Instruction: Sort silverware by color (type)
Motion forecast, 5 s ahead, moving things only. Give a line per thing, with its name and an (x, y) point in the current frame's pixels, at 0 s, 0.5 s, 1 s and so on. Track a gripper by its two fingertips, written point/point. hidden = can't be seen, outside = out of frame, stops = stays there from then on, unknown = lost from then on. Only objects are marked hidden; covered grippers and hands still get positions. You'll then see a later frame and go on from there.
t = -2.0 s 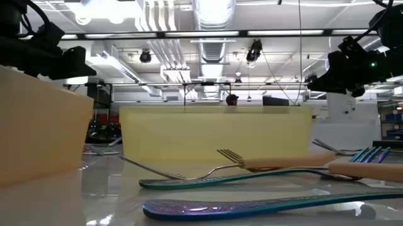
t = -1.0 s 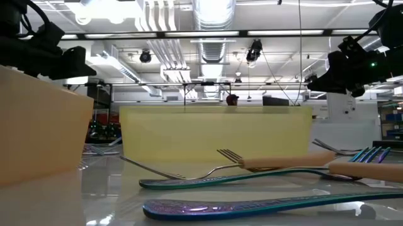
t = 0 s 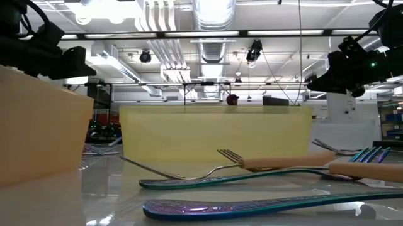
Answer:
robot's right gripper: (309, 96)/(312, 96) (309, 96)/(312, 96) (309, 96)/(312, 96) (309, 96)/(312, 96) (309, 96)/(312, 96) (309, 96)/(312, 96) (309, 96)/(312, 96) (310, 96)/(312, 96) (309, 95)/(311, 95) (305, 82)/(307, 84) (305, 70)/(307, 72)

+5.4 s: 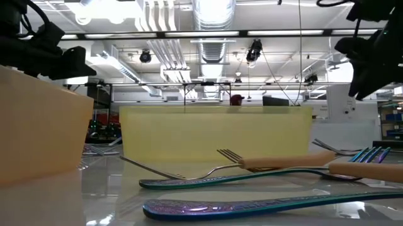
silver fork: (373, 153) (373, 153) (373, 153) (373, 153) (373, 153) (373, 153) (367, 145) (338, 109) (304, 88) (311, 107) hidden
robot's right gripper: (357, 101)/(362, 103) (359, 110)/(367, 113) (374, 130)/(382, 132) (376, 138)/(382, 139) (390, 151)/(394, 150) (398, 156)/(401, 155) (388, 145)/(388, 145) (327, 102)/(328, 103) (286, 71)/(286, 71) (296, 105)/(296, 105) (296, 108)/(297, 106)

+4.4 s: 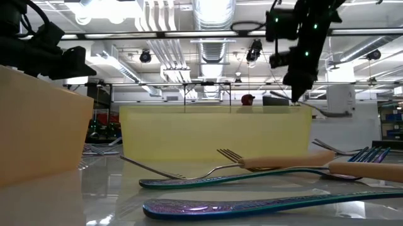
robot's left gripper: (88, 73)/(95, 73) (88, 73)/(95, 73) (88, 73)/(95, 73) (88, 73)/(95, 73) (90, 73)/(97, 71) (100, 61)/(105, 56) (89, 73)/(95, 71) (86, 102)/(92, 102) (73, 123)/(81, 126) (80, 135)/(86, 139) (78, 146)/(83, 149)
robot's right gripper: (296, 101)/(296, 101) (296, 108)/(297, 107) (296, 106)/(297, 104) (295, 105)/(296, 104) (288, 104)/(289, 102) stops

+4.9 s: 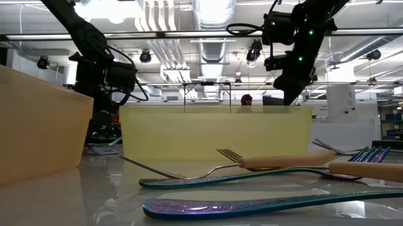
iridescent fork: (93, 147) (94, 145) (103, 141) (144, 126) (185, 111) (216, 99) hidden hidden hidden hidden hidden
robot's left gripper: (79, 144)/(84, 148) (80, 150)/(81, 151) (97, 135)/(97, 135) (159, 90)/(159, 90) (206, 70)/(206, 70) (207, 108)/(207, 108) (198, 101)/(200, 99) (132, 100)/(132, 102) (62, 121)/(55, 124) (39, 137)/(31, 139) (33, 152)/(23, 155)

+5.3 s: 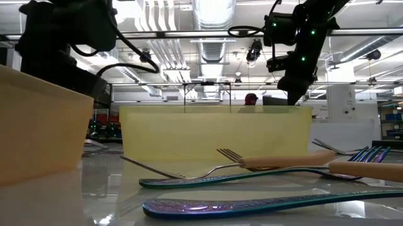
wooden-handled fork: (68, 149) (67, 143) (60, 133) (52, 124) hidden hidden (32, 29) (9, 58) hidden hidden hidden
robot's left gripper: (38, 148)/(36, 149) (40, 142)/(38, 142) (20, 113)/(18, 113) outside outside (14, 70)/(12, 69) outside outside outside (84, 28)/(75, 27) (96, 29)/(94, 27)
robot's right gripper: (292, 105)/(293, 104) (292, 105)/(293, 104) (292, 105)/(293, 104) (292, 105)/(293, 104) (292, 105)/(293, 104) (292, 105)/(293, 104) (292, 105)/(293, 104) (292, 105)/(293, 104) (295, 105)/(296, 104) (341, 116)/(341, 116) (363, 127)/(362, 127)

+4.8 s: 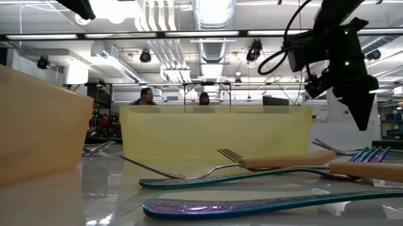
silver fork: (359, 151) (359, 151) (359, 151) (359, 151) (358, 152) (357, 152) (356, 152) (356, 152) (357, 152) (345, 134) (325, 106)
robot's left gripper: (94, 19)/(90, 19) (108, 21)/(104, 17) (114, 29)/(118, 28) (128, 33)/(134, 31) (144, 27)/(150, 28) (134, 24)/(142, 25) stops
robot's right gripper: (367, 126)/(367, 125) (358, 128)/(358, 127) (342, 129)/(343, 128) (343, 129)/(346, 129) (374, 135)/(376, 134) (391, 145)/(393, 144) (381, 145)/(384, 144) (367, 149)/(370, 147) (369, 155)/(370, 154) (364, 146)/(364, 146) (315, 82)/(315, 82)

